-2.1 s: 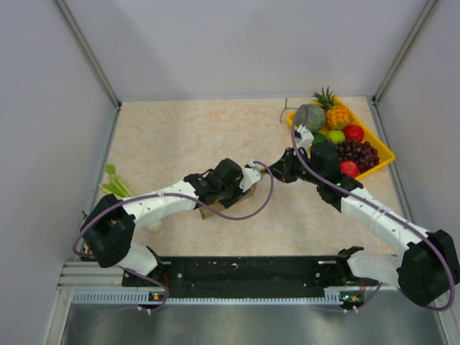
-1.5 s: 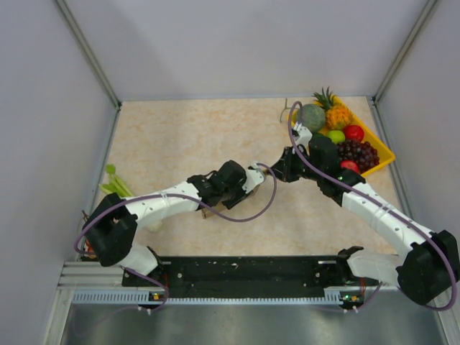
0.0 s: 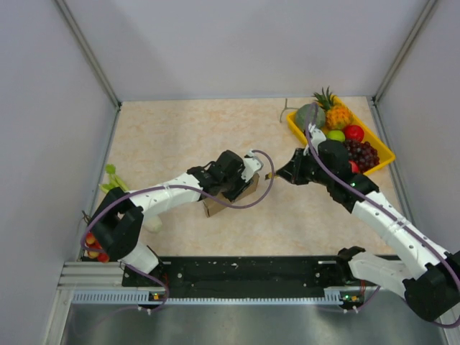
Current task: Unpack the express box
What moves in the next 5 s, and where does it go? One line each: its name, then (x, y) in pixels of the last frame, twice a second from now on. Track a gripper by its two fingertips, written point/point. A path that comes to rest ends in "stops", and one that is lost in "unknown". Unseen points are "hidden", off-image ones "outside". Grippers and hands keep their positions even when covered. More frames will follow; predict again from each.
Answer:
yellow utility knife: (283, 172) (275, 163) (273, 162) (272, 162) (276, 167) (281, 163) (284, 178) (278, 187) (265, 177) (249, 167) (239, 165)
robot's left gripper: (235, 189)/(241, 195) (236, 189)/(241, 195) (236, 189)/(240, 195) (236, 189)/(241, 195) (236, 188)/(241, 194) (236, 186)/(244, 195) (237, 178)/(253, 195) (231, 168)/(251, 182) (196, 166)/(217, 166) (213, 194)/(226, 193) (214, 190)/(227, 190)
robot's right gripper: (279, 171)/(280, 171) (270, 160)/(271, 160) (268, 161)/(269, 161) (268, 162)/(269, 162) (271, 166)/(272, 166) (277, 166)/(278, 166) (280, 175)/(281, 175) (275, 188)/(276, 188) (263, 176)/(264, 176) (246, 167)/(247, 167) (234, 168)/(235, 168)

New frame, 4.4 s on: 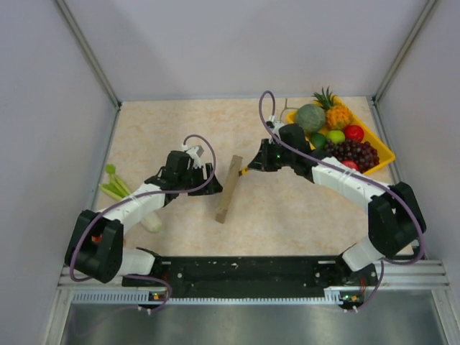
brown cardboard box: (229, 189) (234, 195) (234, 196) (232, 194) (232, 193) (234, 194) (236, 196) (240, 197) stops
yellow utility knife: (254, 167) (237, 166) (244, 160) (254, 190) (263, 204) (271, 194) (278, 188) (293, 184) (294, 181) (291, 176) (290, 176)
robot's left gripper: (209, 191)/(223, 189) (217, 192)/(229, 192) (207, 168)/(222, 176) (231, 161)/(242, 169) (241, 175)/(249, 184) (241, 185)/(249, 193) (243, 189)/(250, 199) (245, 190)/(249, 196) stops
robot's right gripper: (250, 166)/(251, 166) (233, 167)/(234, 167) (240, 160)/(241, 160) (256, 187)/(257, 186) (256, 201)/(257, 201) (266, 194)/(267, 194) (272, 188)/(273, 188) (292, 181)/(293, 182) (292, 179)/(293, 179) (287, 175)/(288, 175) (285, 174)/(286, 174)

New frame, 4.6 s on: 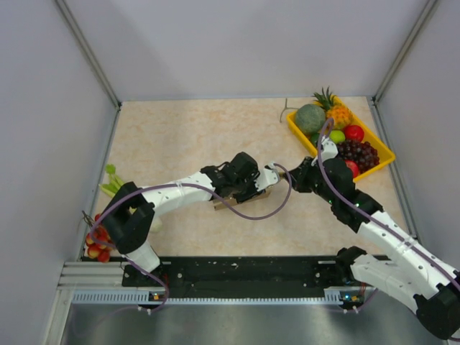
robot's right gripper: (286, 173)/(287, 173) (286, 175)/(287, 175) (286, 177)/(287, 177) (285, 172)/(286, 172) (284, 173)/(285, 173) (283, 174)/(284, 174) (284, 175)/(285, 175) (289, 191)/(291, 191) (290, 172)/(291, 172) (285, 168)/(286, 168) (284, 170)/(285, 170)

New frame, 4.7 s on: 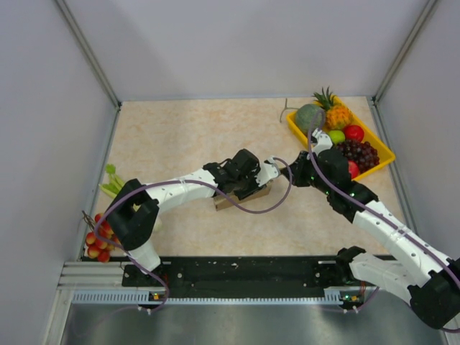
brown cardboard box: (242, 194) (242, 194) (243, 194) (243, 193) (244, 192) (243, 191) (239, 189) (238, 189) (232, 184) (243, 192) (242, 193)
yellow utility knife: (290, 172) (290, 175) (291, 178) (292, 182) (306, 177) (305, 180) (301, 188) (299, 201) stops
robot's left gripper: (247, 187)/(250, 195) (247, 187)/(250, 195) (247, 188)/(250, 196) (247, 188)/(250, 195) (246, 183)/(253, 198) (246, 181)/(252, 194) (241, 177)/(249, 190) (237, 172)/(245, 185) (228, 175)/(234, 178) (229, 195)/(237, 187) (186, 183)/(207, 172)
robot's right gripper: (284, 170)/(285, 170) (285, 172)/(287, 172) (285, 177)/(286, 176) (288, 181)/(289, 181) (303, 174)/(304, 175) (301, 179)/(305, 181) (307, 176)/(323, 187) (293, 163)/(312, 170) (270, 178)/(289, 181) (267, 173)/(285, 176) (260, 179)/(279, 179)

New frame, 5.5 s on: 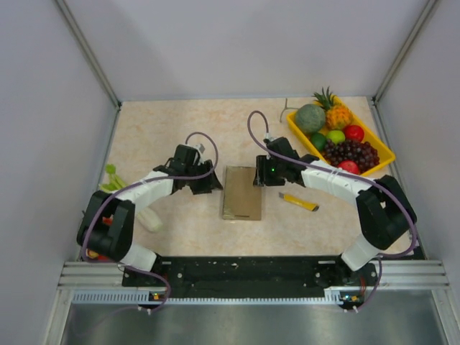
robot's left gripper: (212, 190)/(222, 187) (220, 197)/(227, 196) (221, 195)/(226, 194) (218, 194)/(222, 192) (217, 188)/(222, 186) (217, 188)/(220, 187) (218, 188)/(220, 188) (214, 188)/(215, 188) (206, 192)/(209, 191) (215, 190)/(218, 189) (219, 192)/(220, 192)
robot's right gripper: (254, 184)/(265, 183) (248, 190)/(268, 186) (242, 192)/(262, 187) (239, 193)/(259, 187) (239, 191)/(256, 186) (239, 191)/(256, 186) (239, 191)/(256, 186) (239, 190)/(255, 186) (239, 190)/(255, 186) (237, 189)/(257, 186) (236, 192)/(257, 187)

